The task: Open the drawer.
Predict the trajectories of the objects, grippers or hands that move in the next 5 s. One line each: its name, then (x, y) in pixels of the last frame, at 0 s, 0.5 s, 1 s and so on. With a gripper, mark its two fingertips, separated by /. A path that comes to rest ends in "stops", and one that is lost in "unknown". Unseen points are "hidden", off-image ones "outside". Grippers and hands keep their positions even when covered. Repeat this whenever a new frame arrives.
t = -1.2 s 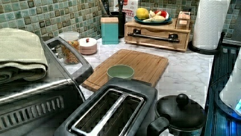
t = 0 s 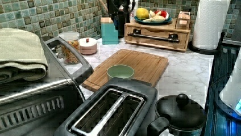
wooden drawer with black handle: (157, 35) (157, 35) (157, 35) (157, 35) (157, 35) (157, 35) (157, 35) (157, 35) (157, 35) (156, 37) (154, 40)
black robot gripper: (117, 30)/(125, 25) (131, 29)/(137, 23) (145, 27)/(150, 21) (146, 27)/(150, 21) (143, 31)/(148, 24) (142, 38)/(147, 31) (141, 45)/(146, 38) (142, 46)/(147, 39) (143, 47)/(148, 39) (140, 51)/(146, 42) (136, 56)/(142, 47)

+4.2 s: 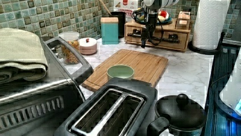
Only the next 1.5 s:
wooden drawer with black handle: (157, 35) (155, 38) (153, 41) (151, 44)
black robot gripper: (143, 48)/(148, 40) (138, 53)/(144, 44) (134, 58)/(140, 48) (129, 63)/(136, 53)

